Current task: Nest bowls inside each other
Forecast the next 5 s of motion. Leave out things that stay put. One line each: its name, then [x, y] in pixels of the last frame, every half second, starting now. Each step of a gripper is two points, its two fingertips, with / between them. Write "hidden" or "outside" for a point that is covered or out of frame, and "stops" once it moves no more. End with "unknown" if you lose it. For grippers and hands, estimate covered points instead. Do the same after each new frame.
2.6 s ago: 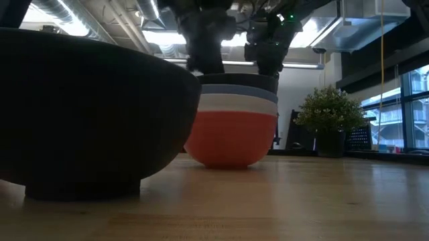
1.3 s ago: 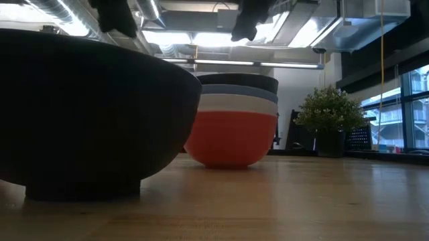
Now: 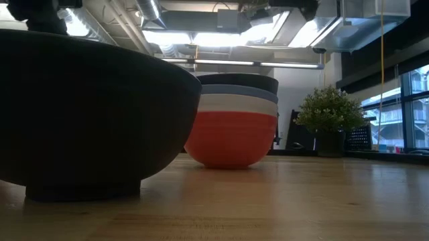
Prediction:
robot's left gripper: [74, 54]/[72, 46] [80, 58]/[77, 52] [75, 63]/[73, 57] [59, 75]/[59, 67] [36, 88]/[31, 81] [16, 97]/[6, 90] [10, 105]/outside [10, 120]/outside [17, 120]/[3, 116] [20, 121]/[5, 116] [17, 130]/[6, 129]
robot's right gripper: outside/[269, 4] outside outside outside outside outside outside outside stops

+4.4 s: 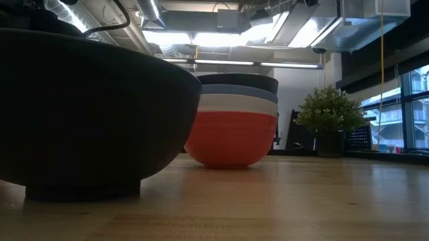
magenta bowl: hidden hidden hidden hidden hidden [90, 44] [162, 17] [198, 31] [209, 49] [220, 67] [226, 79]
robot's left gripper: [19, 120]/[5, 116] [18, 129]/[3, 127] [14, 130]/[13, 130] [20, 130]/[20, 130] [48, 121]/[48, 121] [116, 65]/[116, 65] [169, 42]/[169, 42] [203, 52]/[203, 52] [223, 69]/[223, 69] [222, 87]/[222, 87] [222, 100]/[222, 99]

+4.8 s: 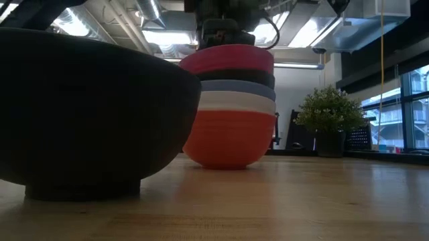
robot's left gripper: [220, 99]/[220, 99] [222, 100]/[223, 97] [225, 89]/[225, 86] [215, 51]/[215, 47] [203, 3]/outside outside outside [128, 27]/[123, 15] [121, 73]/[115, 64] [128, 97]/[124, 90] [120, 114]/[115, 108]

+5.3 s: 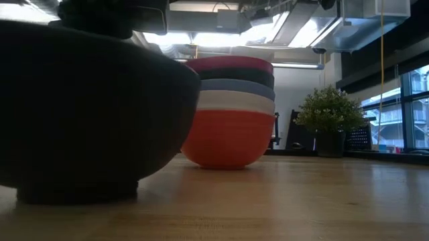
black bowl: [74, 111] [64, 111] [54, 110] [49, 102] [67, 64] [119, 11] [164, 0] [184, 6] [200, 13] [222, 10] [225, 34]
robot's left gripper: [124, 113]/[119, 108] [124, 115]/[119, 110] [123, 127]/[118, 122] [119, 153]/[118, 152] [128, 141]/[128, 141] [157, 55]/[157, 55] [180, 19]/[180, 19] [192, 17]/[192, 17] [201, 57]/[201, 57] [225, 41]/[225, 41] [230, 65]/[230, 65]

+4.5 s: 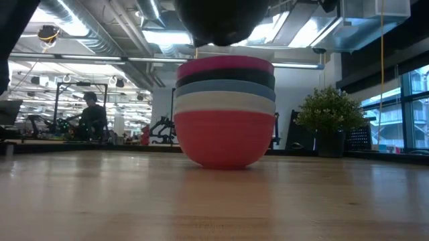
black bowl: [222, 10] [225, 34] [227, 58] [225, 64] [225, 73] [226, 81] stops
robot's left gripper: [225, 41]/[225, 41] [230, 65]/[230, 65] [224, 89]/[224, 89] [223, 94]/[224, 90] [229, 80]/[230, 76] [227, 84]/[228, 82] [227, 84]/[228, 82] [226, 72]/[227, 69] [235, 47]/[236, 43] [232, 37]/[233, 32] outside

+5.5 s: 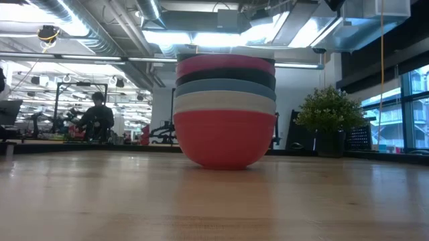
robot's left gripper: outside [157, 1]/outside [136, 34]/[136, 28] [115, 34]/[115, 28] [109, 45]/[111, 41] [119, 70]/[121, 67] [119, 90]/[121, 87] [121, 99]/[123, 96] stops
robot's right gripper: outside outside [318, 11]/[315, 19] [334, 25]/[332, 31] [331, 49]/[333, 53] [322, 63]/[324, 67] [320, 85]/[322, 88] [320, 90]/[323, 94] [323, 99]/[326, 102] stops

